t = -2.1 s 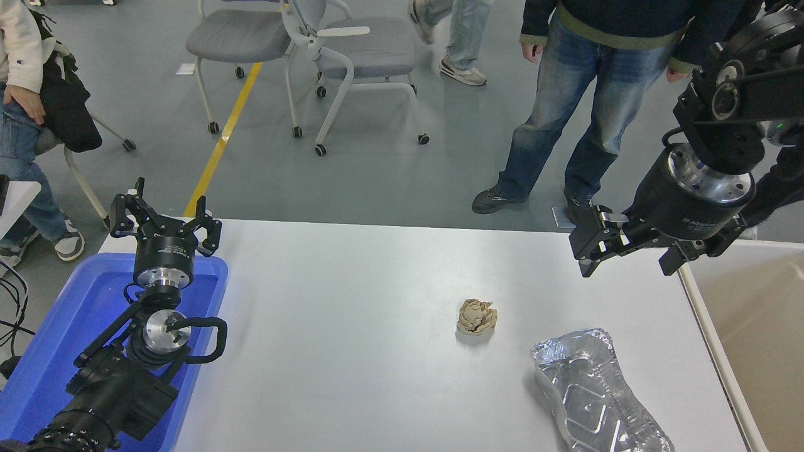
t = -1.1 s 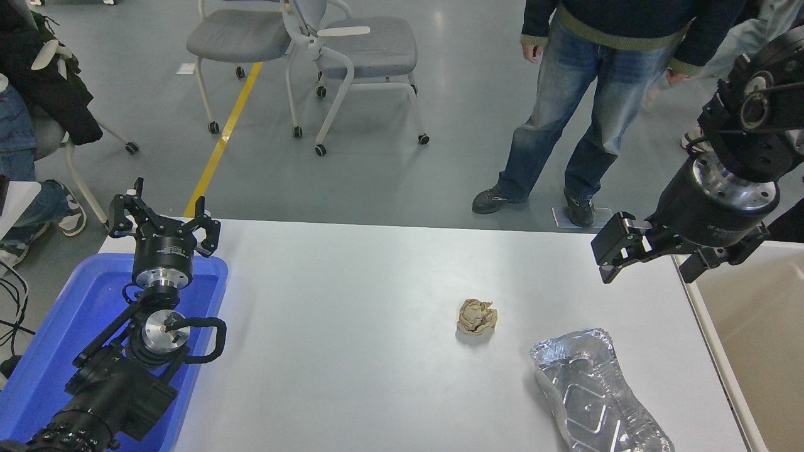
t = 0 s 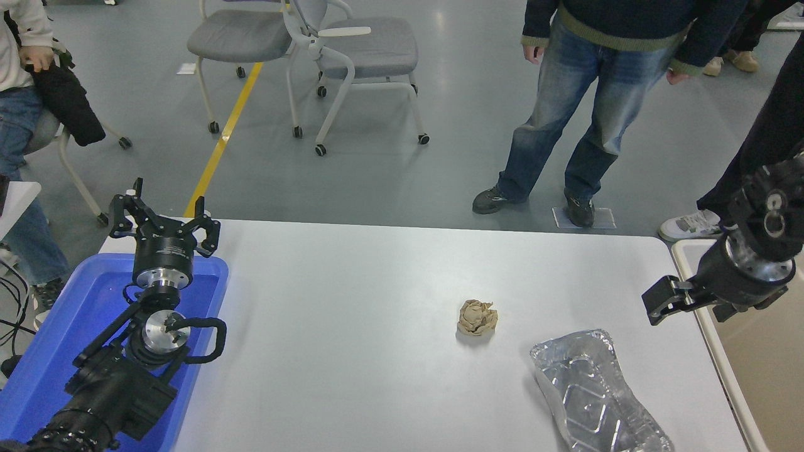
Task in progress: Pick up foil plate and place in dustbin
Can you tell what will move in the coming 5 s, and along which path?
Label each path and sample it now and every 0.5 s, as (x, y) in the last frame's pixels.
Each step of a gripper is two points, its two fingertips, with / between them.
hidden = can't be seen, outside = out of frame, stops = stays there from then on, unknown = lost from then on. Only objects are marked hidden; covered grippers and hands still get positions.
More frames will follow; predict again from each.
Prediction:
crumpled foil plate: (599, 402) (599, 402) (599, 402) (599, 402) (599, 402) (601, 401) (604, 399) (615, 382) (649, 337) (702, 257) (781, 174)
robot's right gripper: (658, 321)/(720, 318) (642, 369)/(698, 366) (643, 389)/(698, 385) (627, 394)/(680, 389) (622, 399)/(673, 395) (627, 406)/(645, 404) (633, 407)/(633, 407) (640, 396)/(640, 396) (682, 341)/(682, 341) (725, 273)/(725, 273) outside

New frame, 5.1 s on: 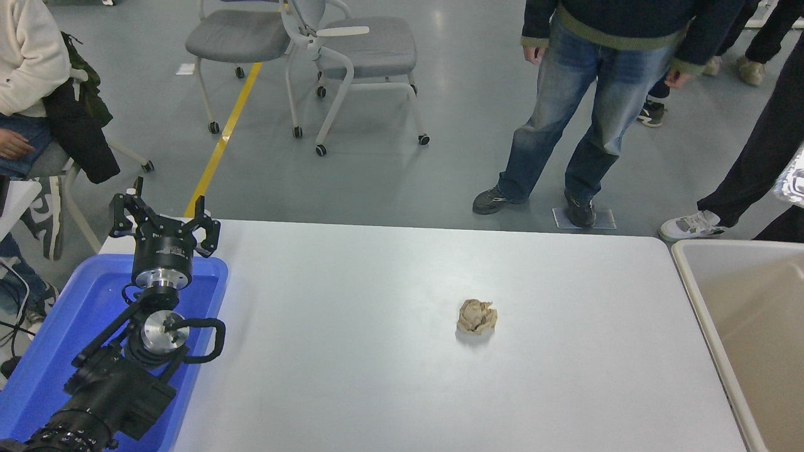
crumpled foil plate: (803, 151) hidden (803, 308) (794, 332) hidden hidden hidden hidden hidden hidden hidden
robot's right gripper: outside outside outside outside outside outside outside (776, 181)/outside (721, 158)/(770, 188) (642, 161)/(701, 174) (564, 193)/(628, 185)

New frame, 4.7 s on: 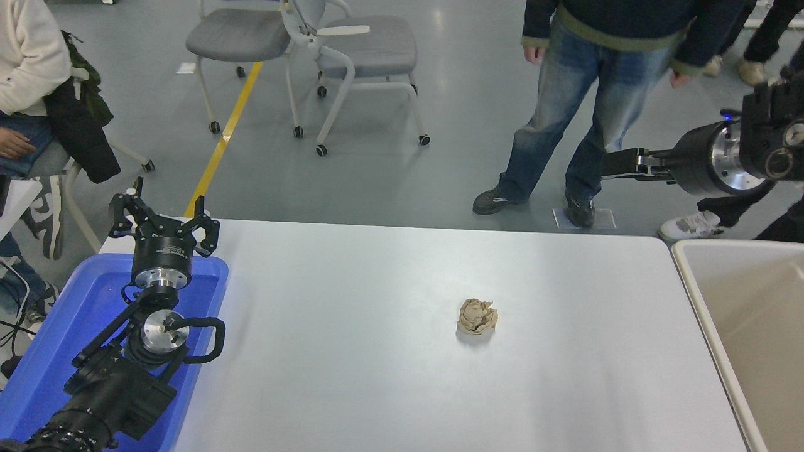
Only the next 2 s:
robot's right gripper: (606, 173)/(667, 177) (535, 209)/(600, 194) (514, 253)/(581, 237) (549, 246)/(621, 238) (572, 258)/(646, 253)

